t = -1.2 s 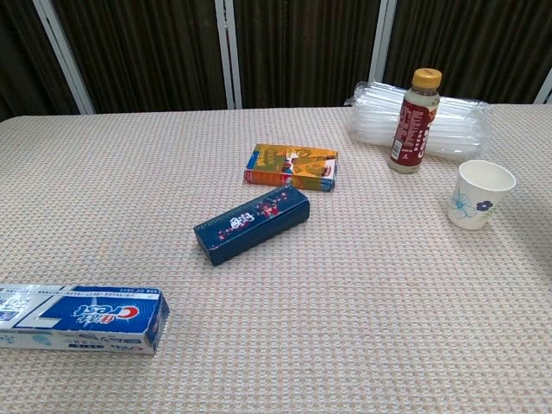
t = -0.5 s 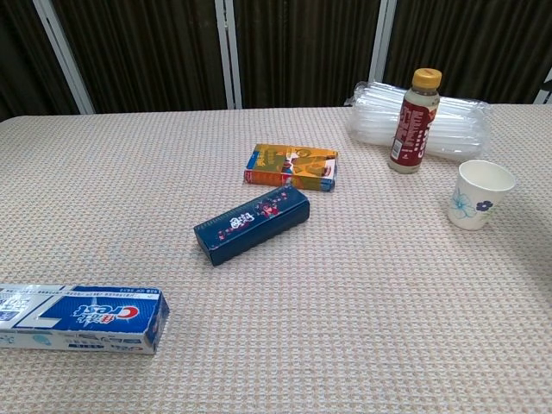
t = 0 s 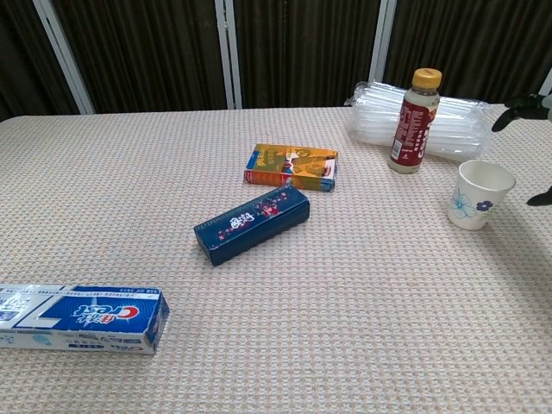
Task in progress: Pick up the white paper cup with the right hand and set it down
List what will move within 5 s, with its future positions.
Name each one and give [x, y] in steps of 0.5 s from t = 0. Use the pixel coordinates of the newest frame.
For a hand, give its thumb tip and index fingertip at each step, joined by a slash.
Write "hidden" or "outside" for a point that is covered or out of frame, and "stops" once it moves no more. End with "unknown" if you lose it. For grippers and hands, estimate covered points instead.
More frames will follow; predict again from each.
white paper cup with flower print: [479, 195] [479, 195] [479, 195] [470, 194] [431, 192] [424, 197] [455, 201] [480, 205] [480, 206] [475, 203] [450, 188]
right robot hand: [528, 204]/[493, 130] [506, 207]/[477, 144] [497, 209]/[476, 161] [484, 206]/[471, 161] [443, 205]/[438, 158] [433, 212]/[438, 167] [458, 216]/[458, 157] [473, 220]/[466, 151] [464, 226]/[455, 180] [451, 222]/[448, 187] [424, 201]/[427, 165]

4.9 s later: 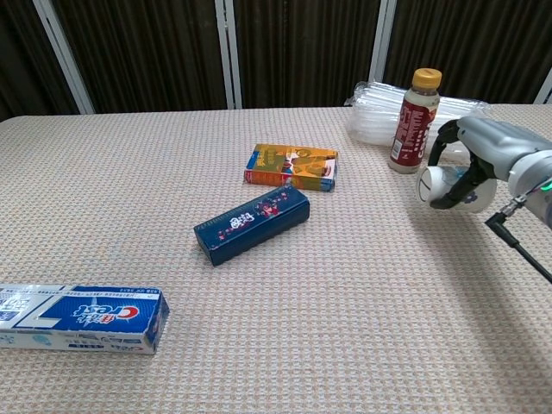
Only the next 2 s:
white paper cup with flower print: [457, 188] [422, 185] [436, 202] [453, 208] [453, 208]
right robot hand: [431, 204]/[431, 167] [398, 186]/[412, 155] [413, 199]/[430, 169] [440, 209]/[452, 170] [464, 167]/[490, 101]

